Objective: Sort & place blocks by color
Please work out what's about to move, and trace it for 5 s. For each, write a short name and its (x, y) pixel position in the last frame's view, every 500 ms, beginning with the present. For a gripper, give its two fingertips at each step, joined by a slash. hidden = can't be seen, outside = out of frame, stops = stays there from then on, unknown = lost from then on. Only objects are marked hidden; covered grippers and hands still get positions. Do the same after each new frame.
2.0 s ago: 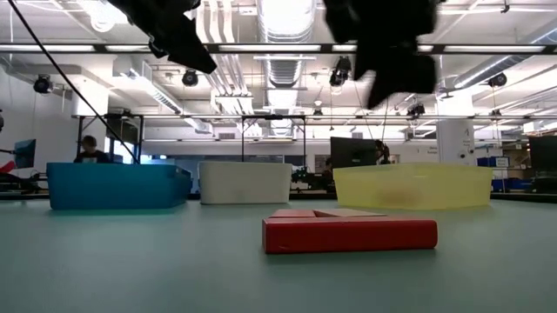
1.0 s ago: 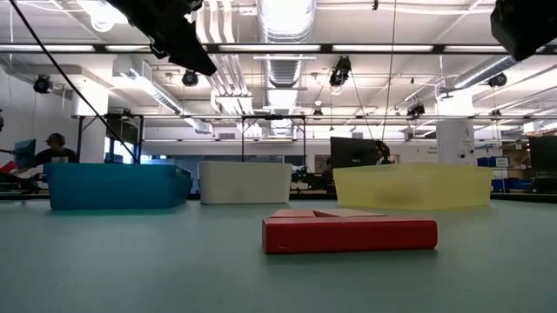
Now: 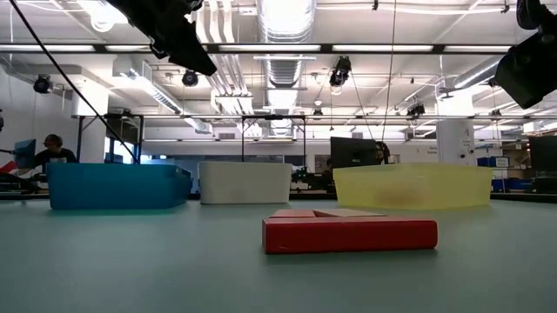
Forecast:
orange block: hidden (549, 174) (379, 106) (366, 139) (399, 163) hidden hidden hidden hidden hidden hidden
robot's left gripper: (212, 73)/(215, 70) (212, 73)/(215, 70) (212, 73)/(215, 70) (211, 73)/(214, 71) (210, 74)/(214, 71) (210, 74)/(214, 71) (209, 77)/(213, 73) (194, 103)/(199, 99) (168, 117)/(174, 107) outside outside
robot's right gripper: outside outside (391, 98)/(393, 107) (371, 131)/(375, 134) (404, 159)/(409, 160) (406, 184)/(412, 185) (397, 178)/(407, 180) (373, 134)/(381, 137) (325, 69)/(330, 75) (306, 72)/(309, 78) (307, 81)/(309, 86)

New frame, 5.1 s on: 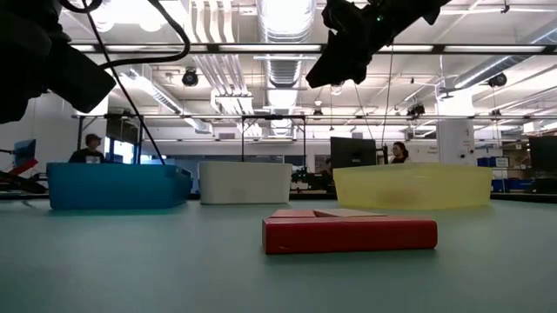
plain wooden block: hidden hidden hidden hidden hidden (171, 110) (233, 100) hidden hidden hidden hidden
robot's left gripper: outside outside outside outside (28, 158)/(28, 155) (189, 99)/(192, 91) (238, 86)/(240, 84) (249, 135)/(251, 136) (245, 171)/(247, 173) (244, 172)/(248, 175) (261, 128)/(266, 128)
robot's right gripper: (307, 81)/(310, 86) (307, 82)/(310, 87) (307, 82)/(310, 87) (308, 83)/(311, 89) (313, 93)/(316, 98) (316, 95)/(316, 100) (321, 94)/(320, 99) (330, 99)/(328, 103) (330, 99)/(328, 103) (330, 99)/(328, 103) (325, 105)/(325, 110)

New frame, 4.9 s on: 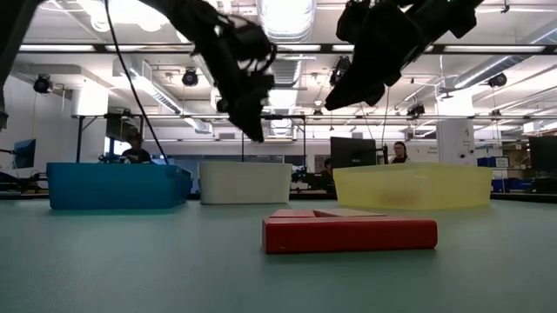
plain wooden block: (349, 220) (349, 220) (349, 220) (349, 220) (349, 220) (349, 220) (348, 217) (339, 191) (319, 129) (282, 87) (267, 55)
robot's left gripper: (255, 140)/(260, 140) (272, 81)/(275, 75) (260, 52)/(259, 40) (257, 51)/(255, 38) (252, 48)/(248, 36) (248, 42)/(244, 31) (248, 42)/(245, 30) (248, 43)/(245, 31) (240, 35)/(240, 23) (208, 63)/(211, 56) (200, 31)/(203, 12)
robot's right gripper: (327, 103)/(326, 108) (318, 85)/(317, 91) (300, 54)/(298, 62) (306, 78)/(307, 89) (346, 181)/(354, 185) (332, 200)/(365, 207) (326, 213)/(355, 217) (329, 218)/(346, 217) (334, 148)/(335, 149) (270, 92)/(272, 93) (260, 56)/(261, 58)

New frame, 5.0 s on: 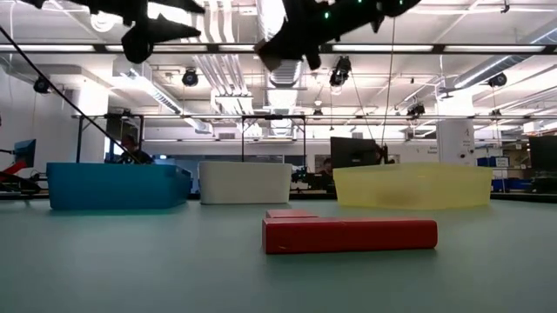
plain wooden block: (267, 55) (289, 61) (262, 138) hidden hidden hidden hidden hidden hidden hidden hidden
robot's left gripper: (200, 31)/(203, 12) (196, 20)/outside (193, 46)/(201, 30) (192, 48)/(200, 34) (198, 52)/(205, 37) (214, 65)/(222, 41) (247, 57)/(266, 24) (238, 103)/(256, 89) (290, 126)/(306, 115) (269, 197)/(314, 174) (258, 237)/(310, 216)
robot's right gripper: (260, 56)/(261, 58) (282, 60)/(284, 63) (256, 136)/(259, 138) (248, 164)/(256, 167) (262, 99)/(273, 108) outside/(313, 1) outside outside/(435, 2) outside/(442, 14) outside/(443, 20) outside/(443, 22)

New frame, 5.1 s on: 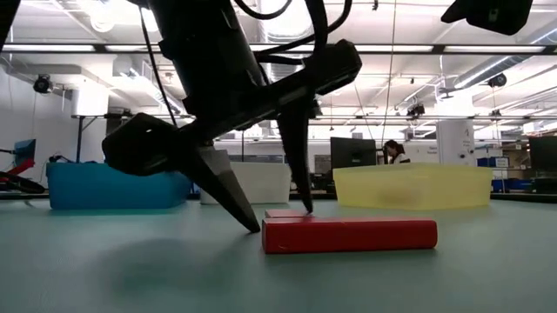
orange block: (290, 221) (183, 216) (161, 213) (168, 215) (180, 218) (192, 221) (192, 220) (196, 215) (190, 220) (188, 219) (218, 103)
robot's left gripper: (250, 240)/(297, 223) (178, 226)/(201, 227) (166, 214)/(183, 216) (214, 51)/(218, 47) (234, 83)/(234, 83) (181, 209)/(191, 205) (185, 200)/(217, 188) (182, 213)/(212, 205) (186, 215)/(215, 208) (187, 235)/(203, 234) (223, 115)/(235, 103)
robot's right gripper: outside/(443, 22) outside/(443, 22) outside/(444, 24) outside/(430, 23) (416, 10)/(419, 33) (418, 9)/(420, 33) (422, 7)/(423, 32) (422, 7)/(423, 32) (422, 8)/(423, 32) (423, 8)/(423, 33) outside/(401, 6)

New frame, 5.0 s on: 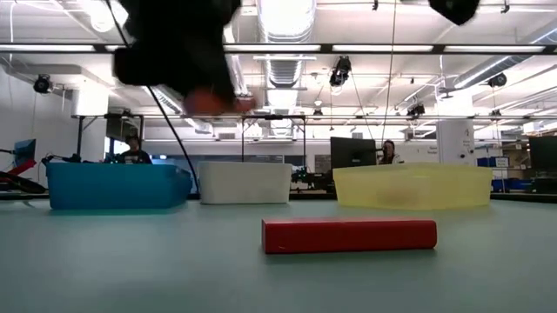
orange block: (218, 103) hidden hidden hidden hidden (355, 68) hidden hidden hidden hidden hidden
robot's left gripper: (223, 115)/(235, 103) outside outside outside outside outside (206, 6)/outside (224, 6)/outside (242, 28)/outside (273, 77)/(286, 40) (324, 118)/(339, 92)
robot's right gripper: outside/(401, 6) outside outside outside outside (300, 10)/(308, 20) (395, 138)/(404, 138) (423, 189)/(433, 186) (396, 157)/(414, 157) (382, 82)/(395, 95) (390, 76)/(401, 89)

